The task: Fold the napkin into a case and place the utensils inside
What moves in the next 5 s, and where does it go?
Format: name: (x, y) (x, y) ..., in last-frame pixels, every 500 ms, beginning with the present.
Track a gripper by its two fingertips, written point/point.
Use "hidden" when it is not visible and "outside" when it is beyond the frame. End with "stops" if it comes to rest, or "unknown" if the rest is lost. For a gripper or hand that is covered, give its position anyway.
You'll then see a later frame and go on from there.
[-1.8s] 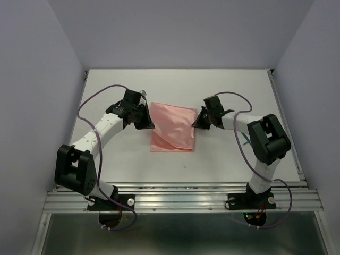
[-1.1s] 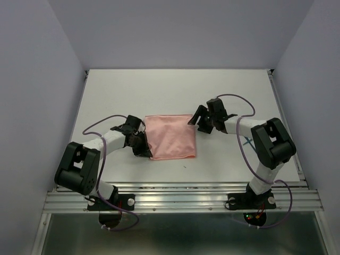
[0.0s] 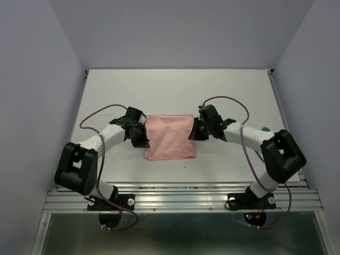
robot's left gripper: (149, 146)/(149, 146) (149, 146)/(149, 146) (154, 117)/(154, 117) (152, 118)/(152, 118) (149, 116)/(149, 116) (145, 115)/(145, 115) (146, 116)/(146, 116) (146, 116)/(146, 116) (146, 116)/(146, 116) (144, 118)/(144, 118) (139, 112)/(139, 112)
robot's right gripper: (188, 139)/(189, 139) (189, 150)/(189, 150) (187, 117)/(187, 117) (187, 116)/(187, 116) (189, 120)/(189, 120) (190, 149)/(190, 149) (190, 150)/(190, 150) (188, 155)/(188, 155) (189, 148)/(189, 148) (194, 146)/(194, 146) (182, 136)/(186, 135)

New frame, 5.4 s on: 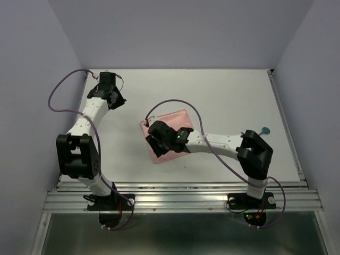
robot's left gripper: (121, 105)/(122, 104) (116, 110)/(118, 109) (117, 110)/(119, 110) (118, 112)/(119, 111) (119, 111)/(120, 111) (119, 112)/(120, 112) (120, 113)/(121, 112) stops
robot's right gripper: (155, 150)/(161, 146) (151, 159)/(156, 154) (151, 161)/(155, 156) (153, 161)/(155, 158) (154, 159)/(154, 159) (153, 155)/(153, 155) (156, 139)/(156, 139) (167, 123)/(167, 123) (176, 117)/(176, 117) (180, 116)/(180, 116) (179, 113)/(179, 113)

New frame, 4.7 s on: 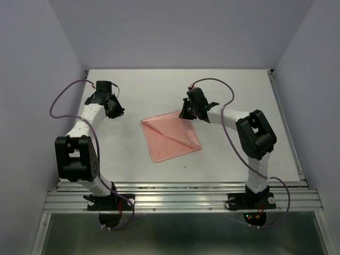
robot's left gripper: (121, 114)/(123, 114) (121, 114)/(122, 114) (121, 114)/(122, 114) (121, 115)/(123, 114) (122, 115)/(123, 114) (143, 118)/(143, 118) (153, 123)/(153, 123) (153, 124)/(153, 124) (152, 121)/(152, 121) (157, 121)/(157, 121) (162, 125)/(162, 125)
robot's right gripper: (180, 116)/(180, 116) (180, 112)/(180, 112) (181, 111)/(181, 111) (181, 111)/(181, 111) (182, 111)/(182, 111) (181, 109)/(187, 110) (188, 131)/(188, 131) (192, 139)/(192, 139) (192, 138)/(192, 138) (180, 132)/(180, 132) (180, 130)/(180, 130)

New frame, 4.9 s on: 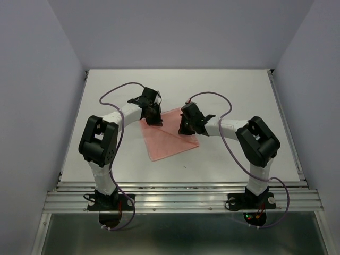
pink napkin: (169, 134) (169, 134) (168, 134) (168, 134) (168, 134) (168, 134) (168, 134) (169, 135) (165, 136) (160, 138) (160, 138)
robot's left gripper: (162, 125)/(162, 125) (159, 124)/(159, 124) (146, 121)/(146, 121) (143, 120)/(143, 120) (143, 119)/(143, 119) (142, 116)/(142, 116) (141, 119)/(141, 119) (140, 114)/(140, 114) (146, 109)/(146, 109) (159, 107)/(159, 107) (174, 110)/(182, 111)
robot's right gripper: (179, 132)/(179, 132) (189, 135)/(189, 135) (191, 139)/(191, 139) (191, 139)/(191, 139) (191, 139)/(191, 139) (192, 136)/(192, 136) (191, 139)/(191, 139) (196, 136)/(196, 136) (198, 138)/(198, 138) (186, 151)/(186, 151) (209, 134)/(210, 135)

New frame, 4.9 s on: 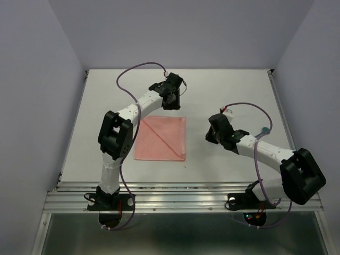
pink napkin: (160, 138) (160, 138) (160, 138) (160, 138) (160, 138) (159, 139) (158, 139) (156, 140) (156, 140) (154, 140) (152, 139)
robot's left gripper: (172, 109)/(177, 109) (182, 116)/(193, 117) (179, 118)/(189, 119) (179, 121)/(188, 123) (180, 122)/(187, 123) (181, 122)/(187, 123) (178, 122)/(185, 123) (177, 117)/(184, 118) (168, 113)/(176, 113) (166, 113)/(174, 113) (163, 115)/(172, 115)
robot's right gripper: (206, 136)/(206, 136) (210, 135)/(211, 136) (208, 136)/(210, 137) (208, 137)/(210, 137) (207, 137)/(210, 138) (207, 137)/(210, 138) (207, 138)/(209, 138) (189, 143)/(194, 145) (182, 145)/(187, 147) (173, 147)/(177, 149) (175, 147)/(179, 148)

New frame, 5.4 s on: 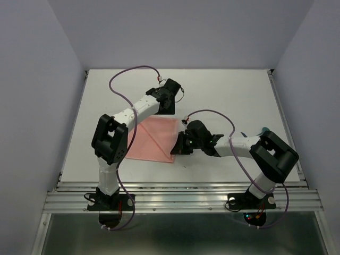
robot's left gripper: (160, 113)/(169, 113) (155, 111)/(164, 110) (155, 111)/(164, 110) (152, 115)/(161, 114) (151, 117)/(161, 117) (157, 117)/(167, 117) (170, 120)/(182, 121) (170, 123)/(179, 125) (171, 122)/(178, 124) (167, 123)/(173, 125) (167, 123)/(171, 124)
robot's right gripper: (170, 154)/(170, 154) (168, 158)/(168, 158) (171, 152)/(171, 152) (178, 126)/(184, 128) (172, 126)/(177, 128) (173, 123)/(183, 127) (199, 135)/(211, 141) (201, 137)/(212, 144) stops

